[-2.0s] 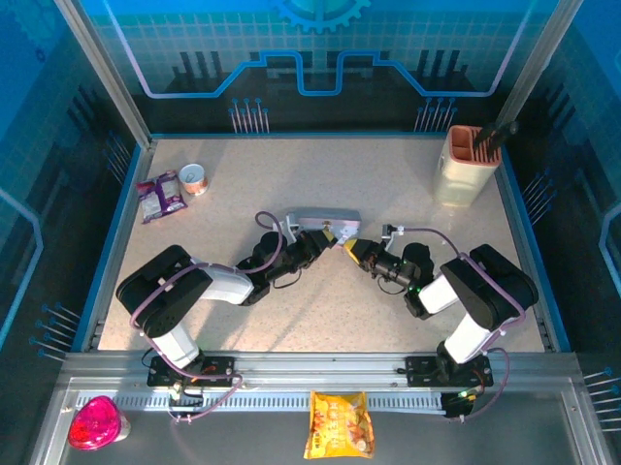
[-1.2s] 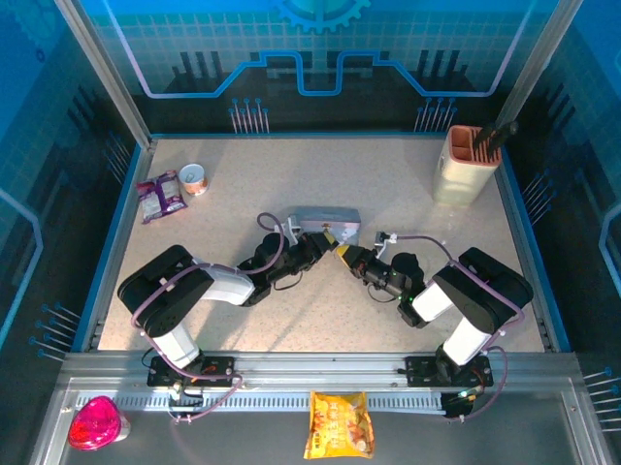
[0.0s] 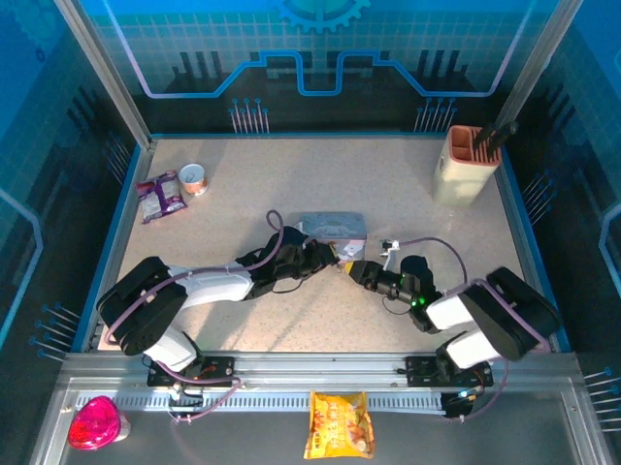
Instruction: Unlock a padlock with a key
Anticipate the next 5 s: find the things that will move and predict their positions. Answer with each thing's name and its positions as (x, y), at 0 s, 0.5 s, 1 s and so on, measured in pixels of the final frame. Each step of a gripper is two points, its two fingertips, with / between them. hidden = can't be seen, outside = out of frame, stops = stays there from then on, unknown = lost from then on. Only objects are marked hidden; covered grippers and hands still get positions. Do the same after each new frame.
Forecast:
robot's right gripper: (347, 265)/(351, 267) (346, 275)/(353, 270) (342, 278)/(350, 270) (342, 271)/(349, 265) (340, 268)/(348, 262) (340, 268)/(345, 263) (343, 267)/(346, 265) (343, 267)/(344, 267) (338, 267)/(343, 263) (340, 265)/(341, 264) (339, 271)/(339, 270)

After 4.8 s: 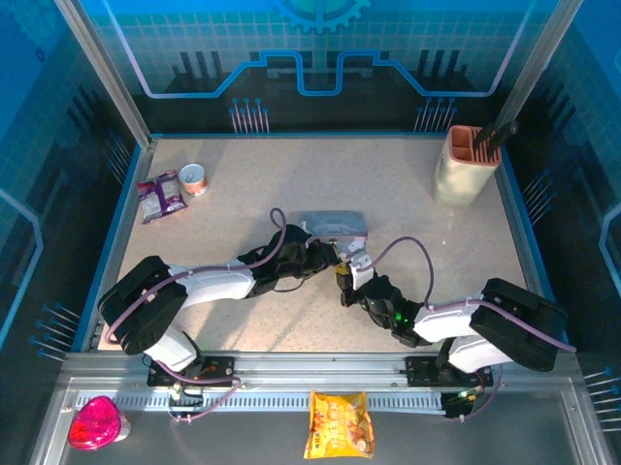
small black padlock: (337, 261) (334, 266) (334, 269) (338, 268) (346, 264) stops
small metal key: hidden (337, 277) (337, 279) (340, 279) (347, 275) (350, 273) (348, 273) (346, 273) (342, 273) stops
robot's left gripper: (333, 253)/(335, 252) (319, 260)/(331, 254) (286, 250)/(307, 241) (291, 234)/(314, 230) (303, 241)/(323, 235) (308, 244)/(328, 237) stops
robot's right gripper: (340, 267)/(340, 267) (338, 277)/(338, 277) (338, 282)/(338, 282) (343, 277)/(343, 277) (348, 273)/(349, 273) (353, 270)/(357, 271) (355, 266)/(364, 266) (350, 262)/(358, 263) (343, 261)/(355, 261) (345, 260)/(354, 260) (345, 257)/(349, 258)

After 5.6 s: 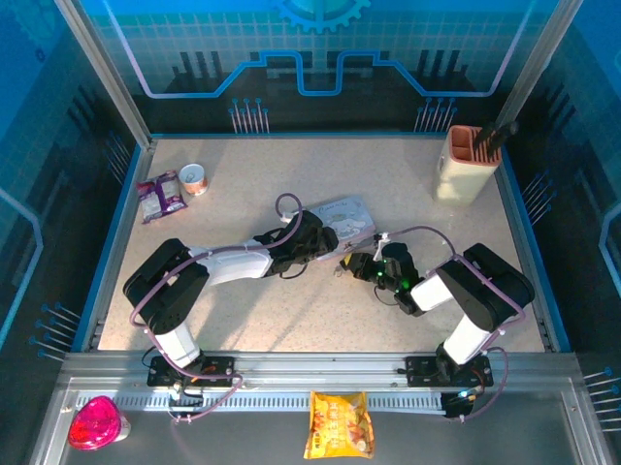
small black padlock: (345, 260) (349, 256) (358, 251) (371, 261) (365, 290) (367, 290) (370, 294) stops
small metal key: (339, 270) (343, 264) (351, 258) (365, 273) (363, 304) stops
robot's left gripper: (310, 244)/(330, 238) (310, 245)/(330, 238) (310, 241)/(329, 233) (281, 242)/(308, 240) (245, 250)/(277, 253) (241, 254)/(274, 259) (237, 254)/(271, 258) (233, 253)/(267, 256) (227, 248)/(263, 251) (179, 227)/(217, 217) (188, 228)/(224, 226)
robot's right gripper: (350, 258)/(352, 259) (355, 254)/(356, 254) (365, 248)/(366, 249) (375, 259)/(377, 259) (368, 288)/(370, 288) (370, 288)/(372, 288) (373, 290)/(375, 290) (371, 292)/(383, 291) (372, 270)/(397, 267) (388, 226)/(426, 217) (398, 240)/(434, 231)

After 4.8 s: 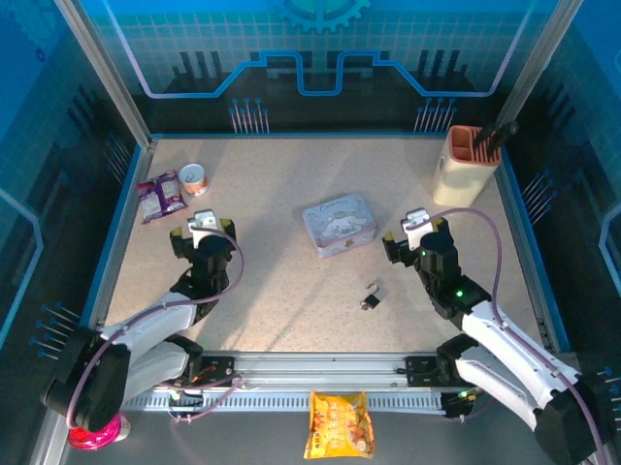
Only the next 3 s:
robot's left gripper: (177, 229)/(214, 222) (199, 222)/(234, 224) (188, 213)/(222, 210) stops
robot's right gripper: (395, 233)/(432, 223) (402, 236)/(438, 230) (398, 232)/(432, 225) (403, 221)/(436, 217) stops

